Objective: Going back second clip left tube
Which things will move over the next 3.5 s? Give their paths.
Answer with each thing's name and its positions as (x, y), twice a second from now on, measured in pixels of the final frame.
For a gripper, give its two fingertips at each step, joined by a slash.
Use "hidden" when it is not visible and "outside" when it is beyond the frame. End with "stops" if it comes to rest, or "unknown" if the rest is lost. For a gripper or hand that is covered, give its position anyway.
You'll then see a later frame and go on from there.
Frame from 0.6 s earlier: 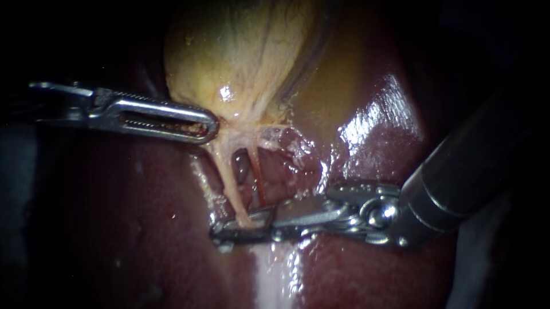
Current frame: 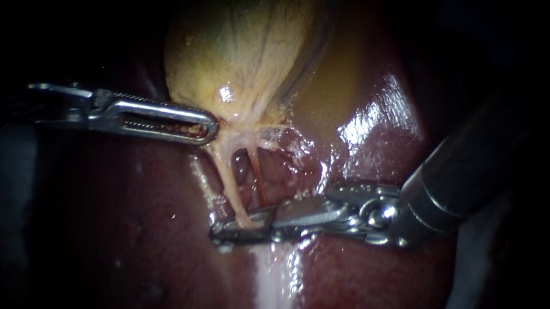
white surgical clip: hidden hidden (247, 220) (246, 222) (245, 224) (245, 224) (249, 227) (253, 229)
pale cystic duct: (230, 184) (232, 183) (234, 182) (235, 183) (233, 183) (233, 183) (244, 184) (256, 185)
left gripper: (217, 125)/(214, 131) (217, 126)/(213, 132) (216, 127)/(213, 133) (216, 127)/(212, 133) (215, 127)/(211, 133) (215, 127)/(211, 133) (234, 127)/(230, 134) (253, 128)/(249, 135)
right gripper: (212, 226)/(211, 238) (224, 215)/(218, 240) (236, 205)/(225, 243) (253, 201)/(242, 244) (286, 184)/(280, 230) (318, 162)/(317, 219) (324, 156)/(322, 213) (329, 150)/(327, 208)

